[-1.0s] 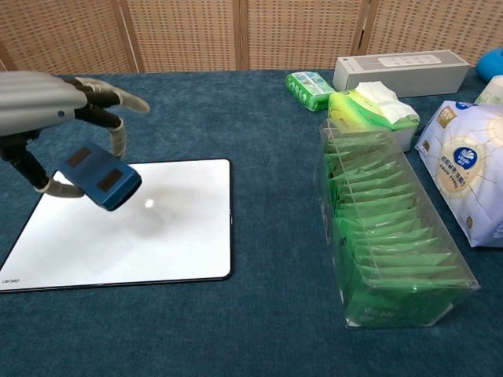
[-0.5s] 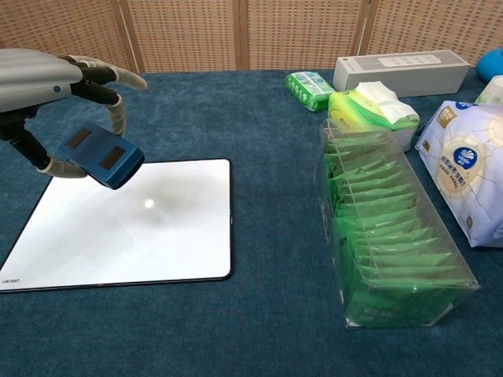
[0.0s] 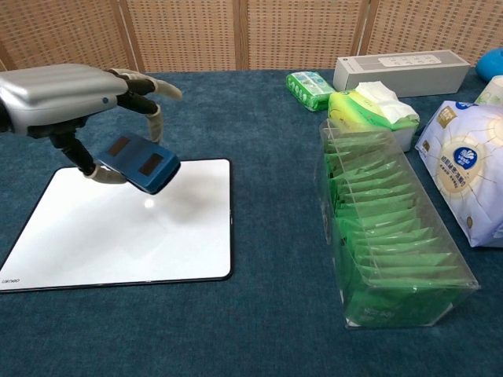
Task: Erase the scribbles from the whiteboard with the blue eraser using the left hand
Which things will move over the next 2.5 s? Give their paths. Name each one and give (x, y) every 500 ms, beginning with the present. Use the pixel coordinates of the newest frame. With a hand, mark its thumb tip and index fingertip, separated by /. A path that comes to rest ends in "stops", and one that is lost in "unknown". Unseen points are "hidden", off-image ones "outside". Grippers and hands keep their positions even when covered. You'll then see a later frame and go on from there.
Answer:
blue eraser: (139, 163) (194, 181) (218, 201) (214, 212) stops
left robot hand: (124, 179)/(155, 145) (176, 188)/(216, 145) (183, 184)/(235, 125) (102, 164)/(155, 85) outside outside

